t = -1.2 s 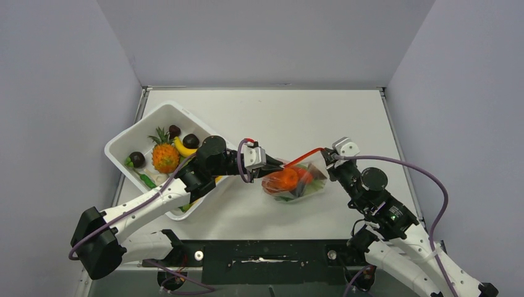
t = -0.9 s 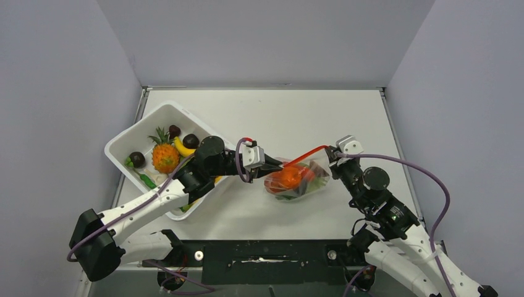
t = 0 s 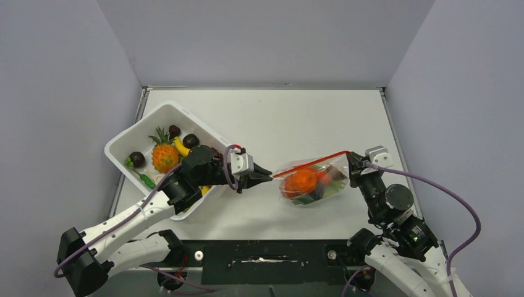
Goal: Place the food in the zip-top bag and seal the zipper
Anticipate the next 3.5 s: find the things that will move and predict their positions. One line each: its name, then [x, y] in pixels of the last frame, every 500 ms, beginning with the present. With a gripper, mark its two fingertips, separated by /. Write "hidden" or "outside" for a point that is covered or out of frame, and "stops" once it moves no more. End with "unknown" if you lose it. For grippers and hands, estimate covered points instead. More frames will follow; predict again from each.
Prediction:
clear zip-top bag with red zipper, filled with toy food: [313, 180] [312, 184] [310, 190] [310, 181] [327, 165] [342, 160] [348, 159] [348, 159]
robot's left gripper: [272, 176]/[272, 176] [272, 182]/[272, 182] [268, 175]/[271, 185] [253, 158]/[262, 178] [238, 158]/[251, 175] [225, 159]/[241, 171] [208, 152]/[229, 159] [200, 145]/[222, 149]
robot's right gripper: [349, 151]/[349, 151] [347, 156]/[347, 156] [342, 163]/[342, 163] [339, 148]/[339, 148] [365, 141]/[365, 141] [386, 144]/[386, 144] [367, 130]/[388, 139] [354, 131]/[377, 137]

